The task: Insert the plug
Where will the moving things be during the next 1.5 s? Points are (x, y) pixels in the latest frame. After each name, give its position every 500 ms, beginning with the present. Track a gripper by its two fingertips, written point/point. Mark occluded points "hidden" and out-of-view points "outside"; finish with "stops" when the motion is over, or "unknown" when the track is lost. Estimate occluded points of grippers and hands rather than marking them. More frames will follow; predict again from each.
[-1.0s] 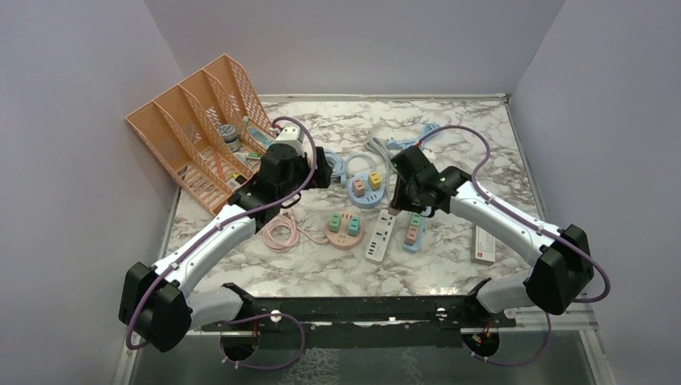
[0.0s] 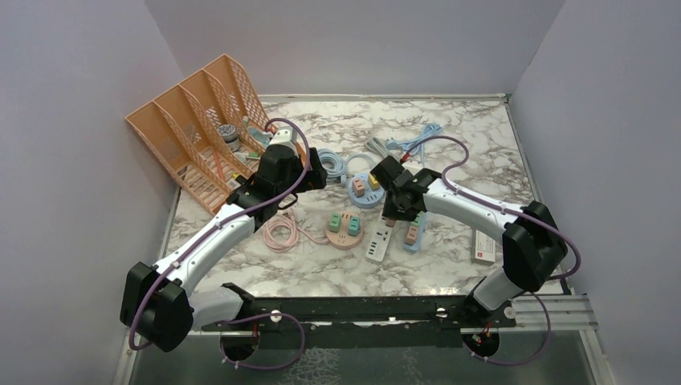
robot's left gripper: (296, 175)/(325, 172) (294, 175)/(323, 171) (295, 175)/(324, 173) (278, 172)/(310, 174)
robot's right gripper: (389, 215)/(397, 217) (389, 218)/(397, 220) (380, 203)/(400, 207) (404, 188)/(433, 194)

